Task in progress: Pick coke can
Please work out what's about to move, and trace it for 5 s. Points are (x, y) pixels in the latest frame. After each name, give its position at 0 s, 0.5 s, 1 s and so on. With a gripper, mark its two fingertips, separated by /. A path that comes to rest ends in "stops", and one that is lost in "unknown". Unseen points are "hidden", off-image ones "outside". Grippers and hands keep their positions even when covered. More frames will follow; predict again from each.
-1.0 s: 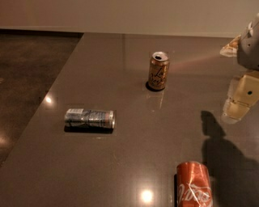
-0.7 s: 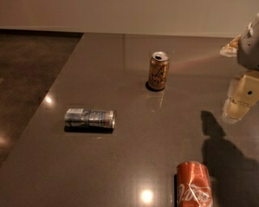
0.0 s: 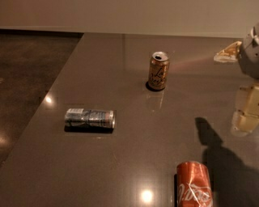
red Coca-Cola can: (195, 192) (195, 192) (195, 192) (195, 192) (195, 192) (195, 192) (195, 193) (196, 193) (195, 195) (191, 188) (189, 177)
robot gripper: (214, 59)/(237, 134) (202, 79)/(249, 160) (187, 101)/(253, 182) (172, 124)/(253, 201) (161, 144)/(251, 205) (157, 155)/(244, 205) (161, 167)/(234, 205) (167, 180)/(221, 205) (172, 186)/(210, 205) (173, 174)/(205, 205) (174, 159)/(202, 197)

